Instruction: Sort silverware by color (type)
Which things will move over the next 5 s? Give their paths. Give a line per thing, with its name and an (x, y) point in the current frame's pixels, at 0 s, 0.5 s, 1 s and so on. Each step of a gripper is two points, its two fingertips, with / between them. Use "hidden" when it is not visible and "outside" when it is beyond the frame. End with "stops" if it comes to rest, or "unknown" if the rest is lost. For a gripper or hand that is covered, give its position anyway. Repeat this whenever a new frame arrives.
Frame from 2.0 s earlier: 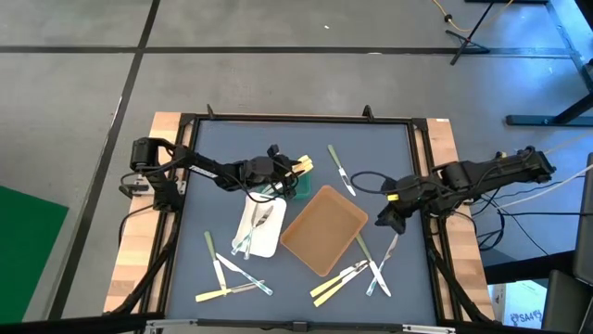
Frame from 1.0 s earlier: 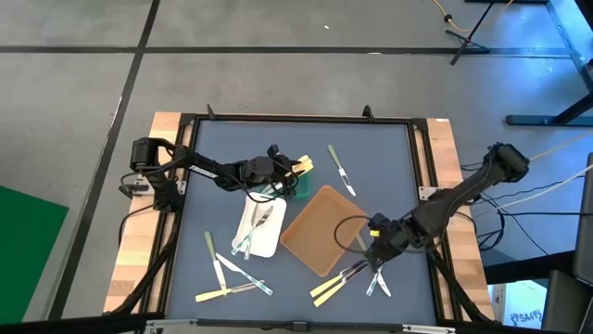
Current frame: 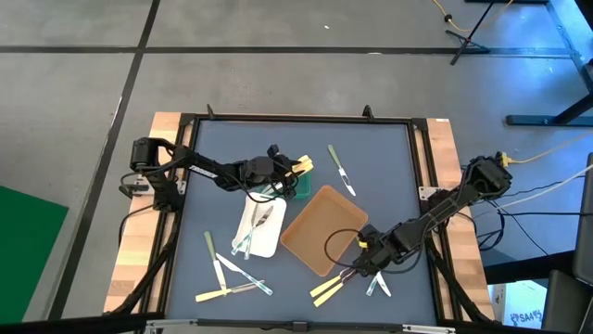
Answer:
green-handled knife: (373, 264) (373, 264) (373, 264) (375, 264) (375, 263) (378, 264) (385, 270) (371, 250) (348, 223) (327, 214) (323, 219)
robot's right gripper: (365, 261)/(371, 256) (365, 260)/(372, 255) (366, 260)/(372, 256) (368, 257)/(369, 256) (368, 257)/(369, 256) (371, 258)/(372, 257) (379, 266)/(380, 265) (375, 263)/(376, 262) (346, 218)/(346, 218) (326, 210)/(327, 210) (322, 215)/(323, 214)

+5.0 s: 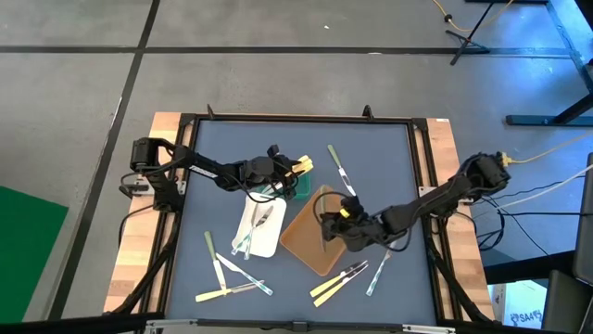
robot's left gripper: (302, 163)/(305, 170) (302, 163)/(305, 170) (302, 163)/(305, 170) (302, 163)/(305, 170) (302, 163)/(305, 170) (302, 163)/(305, 170) (302, 163)/(305, 170) (302, 163)/(305, 170) (301, 157)/(304, 165) (289, 176)/(290, 185) (275, 231)/(272, 242)

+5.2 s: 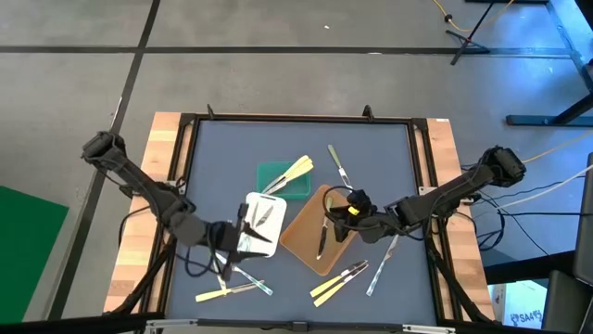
blue patterned knife: (251, 230) (251, 230) (251, 230) (251, 230) (251, 230) (251, 230) (254, 231) (262, 232) stops
robot's left gripper: (272, 243)/(270, 255) (274, 275)/(270, 286) (258, 295)/(253, 304) (256, 283)/(252, 291) (254, 279)/(251, 288) (254, 277)/(251, 285) (255, 277)/(251, 285) (256, 277)/(252, 285) (255, 277)/(253, 283) (254, 279)/(254, 280) (256, 283)/(256, 285)

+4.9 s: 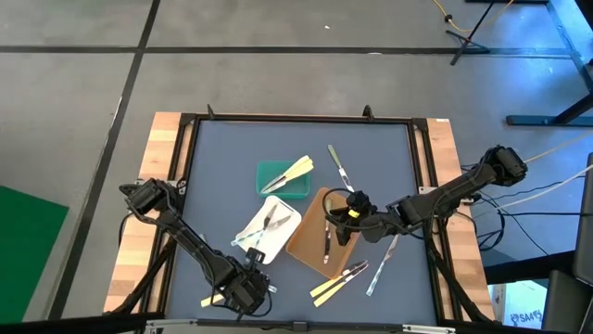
blue patterned knife: (246, 273) (250, 281) (259, 293) (270, 289) (289, 276) stops
robot's left gripper: (256, 281)/(255, 283) (259, 287)/(259, 289) (270, 297)/(269, 299) (277, 290)/(277, 292) (293, 263)/(293, 263) (295, 258)/(295, 258) (298, 268)/(298, 272) (299, 278)/(298, 285) (298, 274)/(298, 281) (300, 279)/(299, 285) (292, 270)/(292, 277)
robot's right gripper: (326, 216)/(330, 212) (326, 216)/(329, 212) (323, 223)/(325, 219) (319, 239)/(320, 235) (322, 253)/(323, 249) (322, 252)/(323, 249) (324, 253)/(324, 248) (328, 260)/(328, 255) stops

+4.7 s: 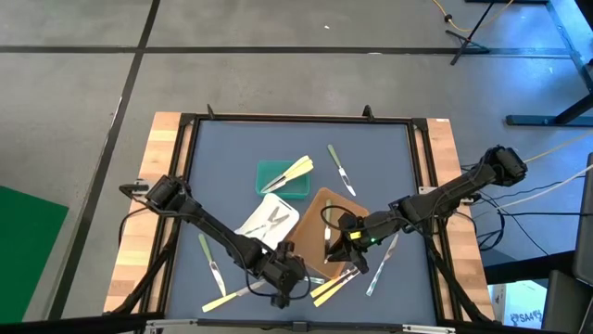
blue patterned knife: (289, 276) (289, 276) (289, 275) (288, 274) (288, 274) (288, 274) hidden hidden (313, 260) (314, 258) (316, 255)
robot's left gripper: (299, 275)/(298, 281) (294, 271)/(294, 277) (301, 279)/(300, 285) (297, 272)/(297, 278) (295, 271)/(295, 277) (295, 273)/(295, 274) (298, 281)/(298, 282) (304, 277)/(304, 278) (309, 268)/(309, 269) (317, 255)/(317, 256) (323, 251)/(323, 252)

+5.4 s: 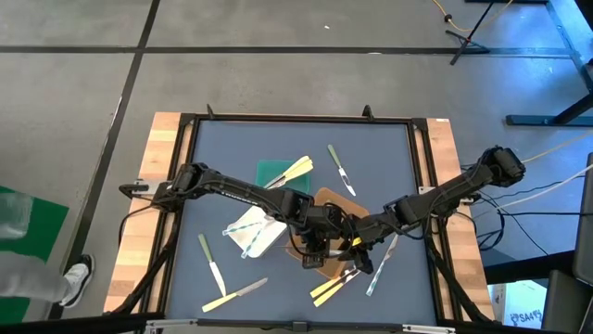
blue patterned knife: (317, 252) (316, 252) (315, 251) (314, 247) (311, 233) (309, 215) (316, 209) (315, 211) (314, 218) stops
robot's left gripper: (326, 250)/(326, 251) (326, 250)/(326, 251) (326, 248)/(326, 254) (308, 236)/(308, 242) (276, 218)/(277, 225) (252, 213)/(254, 222) (284, 215)/(287, 221) (312, 207)/(314, 214) (318, 215)/(317, 223) stops
robot's right gripper: (340, 261)/(339, 255) (340, 259)/(340, 258) (339, 258)/(339, 258) (335, 255)/(335, 255) (325, 245)/(325, 245) (312, 222)/(312, 222) (316, 210)/(316, 210) (312, 212)/(311, 212) (311, 219)/(311, 219) (311, 221)/(311, 221) (308, 215)/(308, 215)

